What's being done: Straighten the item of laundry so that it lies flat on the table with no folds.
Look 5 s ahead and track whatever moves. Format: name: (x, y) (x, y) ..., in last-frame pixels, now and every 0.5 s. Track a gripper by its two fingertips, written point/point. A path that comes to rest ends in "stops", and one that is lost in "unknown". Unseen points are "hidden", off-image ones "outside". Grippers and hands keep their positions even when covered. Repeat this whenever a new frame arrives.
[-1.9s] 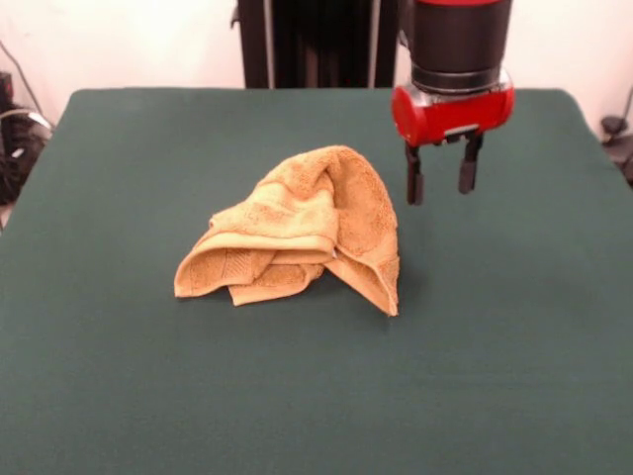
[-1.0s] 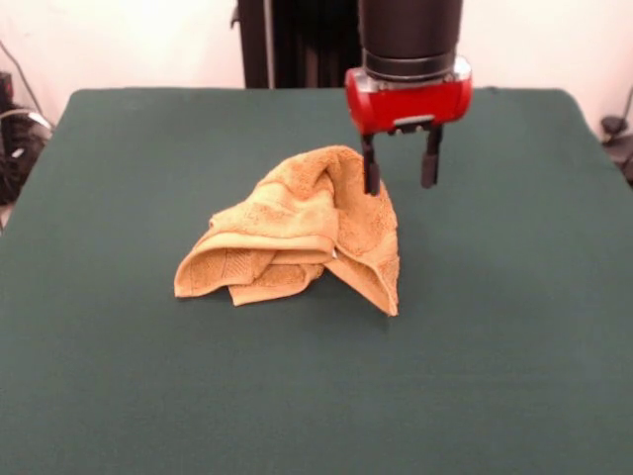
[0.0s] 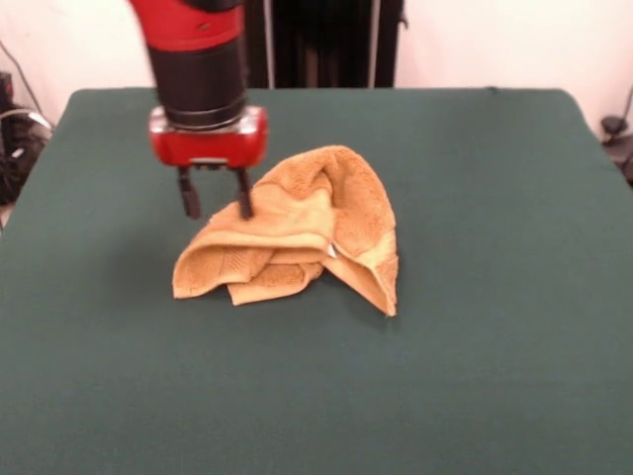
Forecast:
orange towel: (304, 234) (301, 233) (306, 234) (312, 235) stops
gripper: (243, 214)/(204, 214) (224, 223)/(187, 222) (255, 230)/(217, 231) (292, 242)/(252, 244) (325, 253)/(285, 257) (328, 255)/(288, 259) (326, 255)/(285, 259) (325, 254)/(285, 258) (320, 256)/(280, 259) (320, 256)/(279, 259) (301, 218)/(259, 221)

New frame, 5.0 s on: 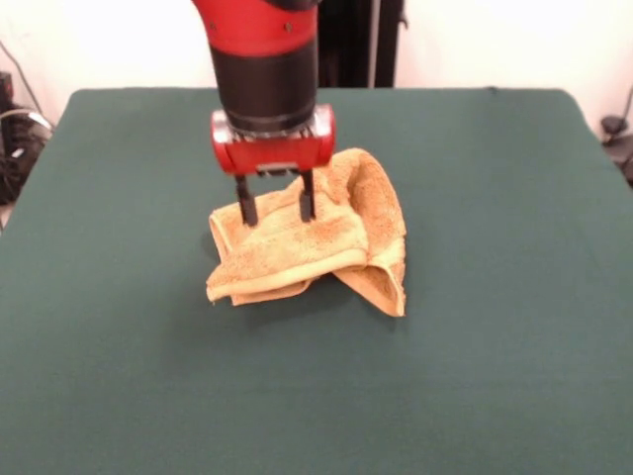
gripper: (305, 225)/(264, 228) (261, 187)/(216, 188) (271, 189)/(225, 190) (350, 205)/(304, 208) (375, 217)/(328, 221) (306, 244)/(260, 245) (349, 260)/(308, 261) (430, 258)/(388, 258) (419, 264)/(378, 264) (364, 281)/(324, 280) (335, 299)/(317, 298)

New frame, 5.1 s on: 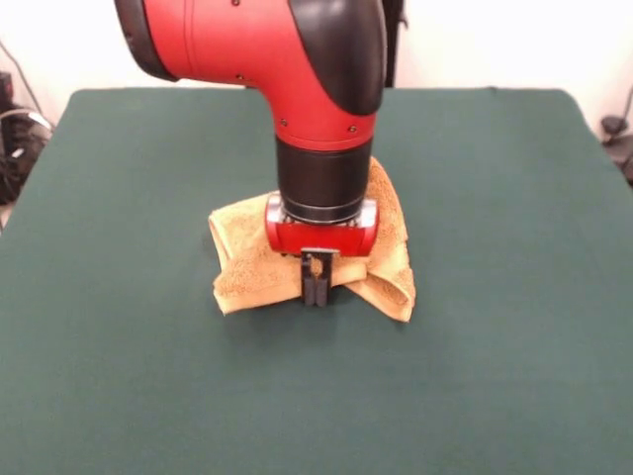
gripper: (320, 300)/(320, 300) (294, 299)/(294, 299) (287, 278)/(287, 278) (298, 222)/(298, 222) (281, 228)/(281, 228) (279, 233)/(279, 233) (271, 231)/(271, 231) (256, 232)/(256, 232) (266, 244)/(266, 244) stops

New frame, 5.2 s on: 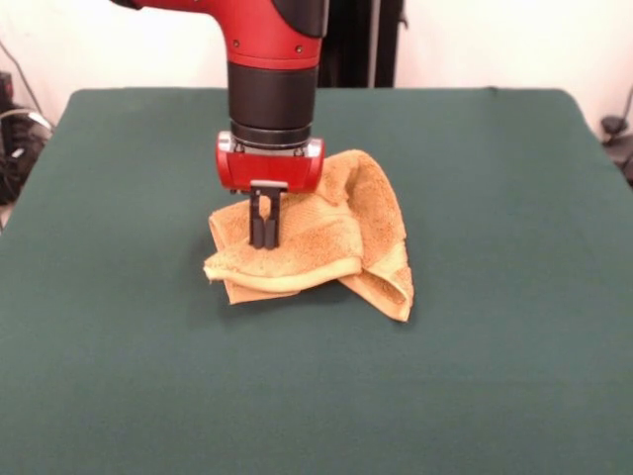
gripper: (265, 244)/(265, 244) (260, 243)/(260, 243) (250, 245)/(250, 245) (254, 246)/(254, 246) (288, 234)/(288, 234) (337, 225)/(337, 225) (357, 206)/(357, 206) (349, 186)/(349, 186) (294, 193)/(294, 193) (246, 201)/(246, 201) (238, 206)/(238, 206)

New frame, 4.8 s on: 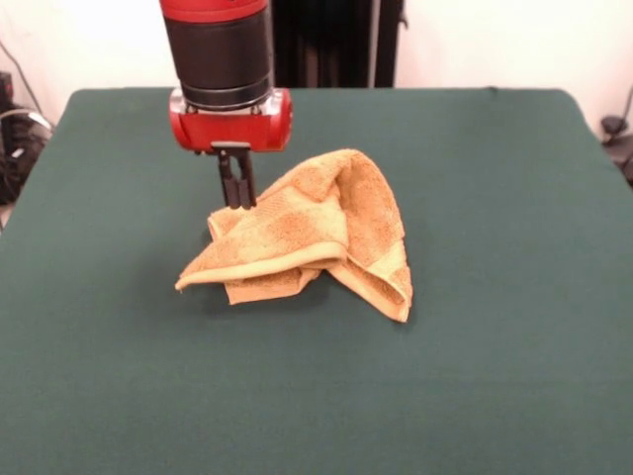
gripper: (242, 204)/(242, 204) (234, 208)/(234, 208) (246, 209)/(246, 209) (274, 211)/(274, 211) (256, 212)/(256, 212) (253, 208)/(253, 208) (242, 200)/(242, 200) (238, 195)/(238, 195) (235, 187)/(235, 187) (227, 187)/(227, 187) (225, 186)/(225, 186)

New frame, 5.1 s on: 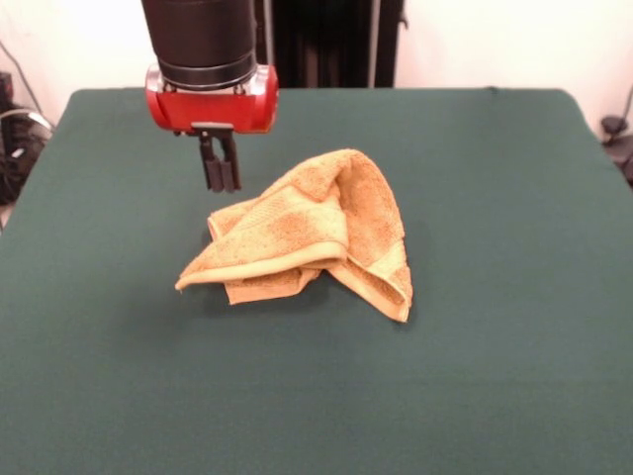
gripper: (224, 187)/(224, 187) (208, 187)/(208, 187) (196, 186)/(196, 186) (185, 218)/(185, 218) (195, 218)/(195, 218) (196, 222)/(196, 222) (186, 236)/(186, 236) (172, 253)/(172, 253) (163, 266)/(163, 266) (170, 267)/(170, 267) (172, 267)/(162, 266)

